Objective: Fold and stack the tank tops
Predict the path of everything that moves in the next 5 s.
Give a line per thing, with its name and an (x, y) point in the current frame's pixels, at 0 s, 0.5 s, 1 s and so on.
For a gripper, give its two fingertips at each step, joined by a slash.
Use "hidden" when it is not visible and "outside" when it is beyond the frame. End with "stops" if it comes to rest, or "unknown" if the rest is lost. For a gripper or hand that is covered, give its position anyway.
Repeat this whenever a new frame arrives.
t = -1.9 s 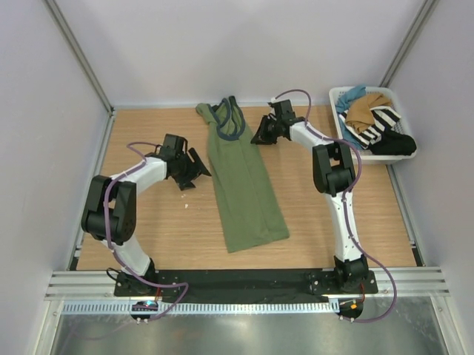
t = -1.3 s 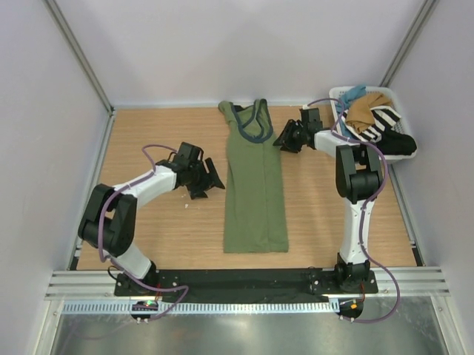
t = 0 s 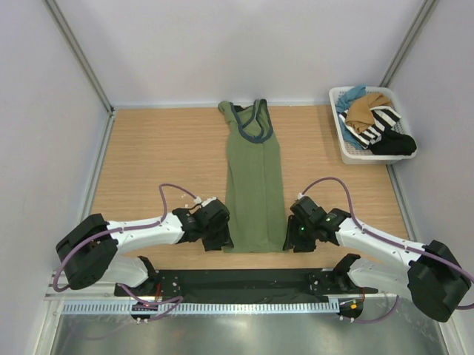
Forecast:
green tank top with navy trim: (254, 180) (254, 183) (254, 186) (254, 186) (254, 185) (253, 178) (251, 165) (250, 159) (250, 156) stops
robot's left gripper: (222, 248)/(232, 245) (230, 248)/(231, 248) (236, 257)/(236, 257) (232, 259)/(235, 258) (231, 261)/(231, 261) (236, 240)/(236, 240) (227, 197)/(227, 197) (227, 170)/(227, 170) (228, 162)/(228, 162) (229, 150)/(229, 150) (211, 161)/(228, 154)
robot's right gripper: (284, 248)/(294, 250) (284, 250)/(284, 250) (284, 251)/(294, 253) (287, 254)/(294, 255) (290, 254)/(290, 254) (285, 229)/(285, 229) (281, 189)/(281, 189) (274, 161)/(274, 161) (276, 153)/(276, 153) (274, 145)/(275, 145) (275, 155)/(291, 160)

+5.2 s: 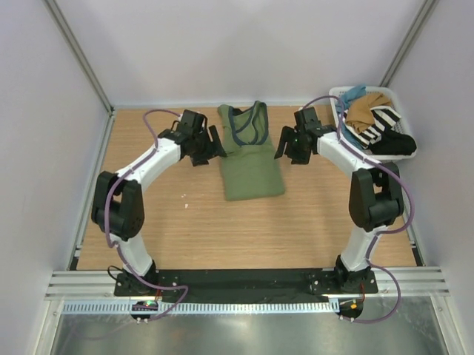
green tank top with navy trim: (250, 153) (250, 153) (250, 153) (250, 161) (249, 171) (242, 187) (241, 192) stops
robot's left gripper: (210, 163)/(227, 156) (229, 191)/(238, 188) (226, 202)/(233, 199) (228, 204)/(232, 203) (222, 220)/(222, 220) (211, 239)/(211, 239) (210, 242)/(210, 242) (211, 244)/(211, 244) (211, 245)/(211, 245) (209, 243)/(210, 243) (206, 239)/(211, 238)
robot's right gripper: (276, 158)/(291, 163) (280, 192)/(284, 194) (281, 195)/(281, 195) (282, 198)/(282, 198) (278, 215)/(279, 215) (267, 202)/(278, 203) (230, 151)/(242, 154) (219, 146)/(229, 150) (222, 139)/(227, 142) (227, 136)/(237, 141) (250, 182)/(262, 183)

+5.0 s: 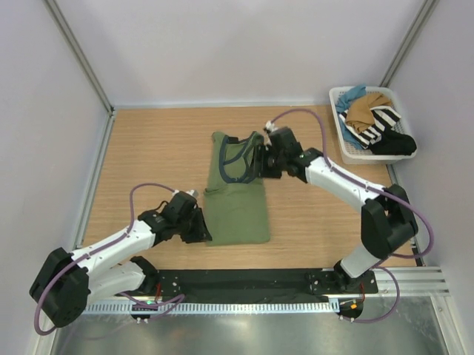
green tank top with navy trim: (238, 192) (238, 192) (238, 192) (238, 192) (238, 192) (240, 194) (244, 193) (249, 196) (253, 194) (257, 189) (257, 182)
robot's left gripper: (206, 239)/(211, 238) (205, 246)/(212, 244) (210, 247)/(214, 246) (209, 246)/(216, 244) (210, 245)/(211, 245) (211, 242)/(211, 242) (214, 234)/(215, 234) (218, 235)/(218, 235) (231, 225)/(231, 225) (234, 205)/(234, 205) (230, 185)/(230, 185)
robot's right gripper: (248, 174)/(260, 175) (268, 228)/(276, 228) (263, 239)/(269, 239) (264, 241)/(265, 241) (264, 241)/(265, 241) (270, 241)/(270, 241) (276, 230)/(276, 230) (283, 225)/(284, 225) (288, 209)/(288, 209) (290, 186)/(291, 186) (285, 164)/(285, 164)

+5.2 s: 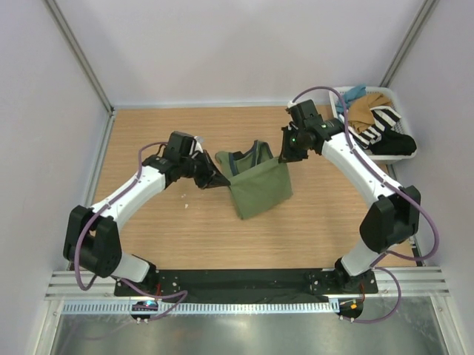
green tank top with navy trim: (256, 179) (254, 173) (252, 173) (252, 178) (261, 196) (264, 195) (265, 192) (266, 185) (254, 167) (245, 166) (246, 173)
robot's left gripper: (229, 183)/(229, 183) (229, 174)/(229, 174) (231, 180)/(231, 180) (242, 213)/(242, 212) (245, 228)/(245, 228) (247, 215)/(247, 215) (242, 202)/(242, 202) (240, 184)/(240, 184) (221, 156)/(221, 156) (208, 163)/(212, 147) (206, 167)/(214, 154)
robot's right gripper: (281, 161)/(282, 161) (277, 153)/(278, 153) (283, 160)/(284, 160) (297, 192)/(298, 192) (303, 204)/(304, 204) (302, 189)/(303, 189) (298, 176)/(298, 176) (289, 157)/(290, 157) (262, 133)/(262, 133) (244, 132)/(260, 137) (257, 137)/(276, 140)

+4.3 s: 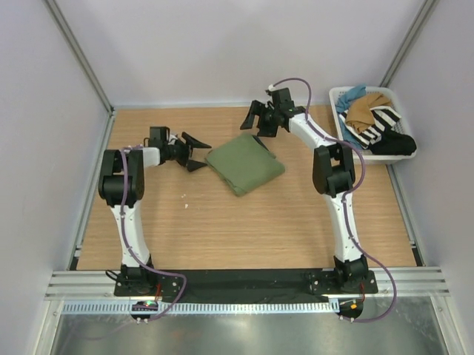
green tank top with navy trim: (245, 164) (246, 171) (246, 178) (247, 186) (247, 189) (248, 189) (248, 189) (253, 190) (253, 194) (252, 191) (250, 188)
robot's left gripper: (208, 163)/(211, 147) (208, 163)/(214, 150) (200, 168)/(212, 156) (201, 180)/(214, 169) (213, 163)/(224, 157) (222, 166)/(230, 163) (233, 163)/(233, 163) (239, 159)/(239, 159) (238, 168)/(241, 167) (220, 167)/(231, 164) (228, 181)/(235, 179)
robot's right gripper: (241, 128)/(257, 134) (255, 130)/(273, 133) (260, 162)/(272, 164) (259, 201)/(275, 203) (271, 180)/(280, 182) (274, 181)/(278, 182) (275, 180)/(275, 180) (281, 178)/(281, 178) (285, 195)/(289, 196) (277, 182)/(282, 184) (270, 168)/(273, 169)

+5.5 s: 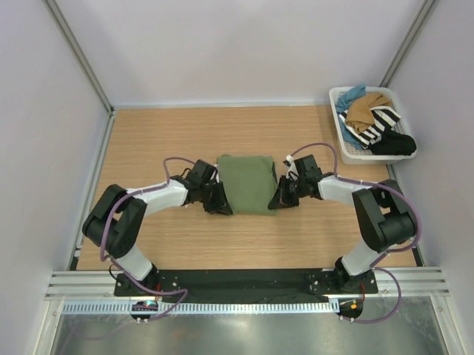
green tank top with navy trim: (248, 185) (249, 185) (242, 184) (194, 178) (145, 172) (130, 170) stops
tan tank top: (366, 111) (366, 111) (366, 111) (366, 111) (366, 111) (365, 112) (365, 115) (337, 135) (294, 164) (279, 174) (279, 174)
robot's left gripper: (229, 213)/(231, 212) (214, 205)/(227, 202) (220, 186)/(228, 183) (184, 176)/(184, 175) (139, 193)/(151, 174) (142, 181)/(157, 161) (169, 183)/(187, 168) (177, 184)/(196, 172) (171, 184)/(192, 172) (214, 203)/(238, 202) (226, 200)/(251, 201)
robot's right gripper: (270, 207)/(270, 207) (277, 200)/(283, 202) (290, 179)/(300, 181) (305, 173)/(314, 177) (331, 132)/(350, 145) (361, 107)/(375, 125) (358, 119)/(359, 120) (331, 73)/(332, 73) (296, 140)/(309, 144) (300, 193)/(310, 196) (298, 205)/(305, 208)

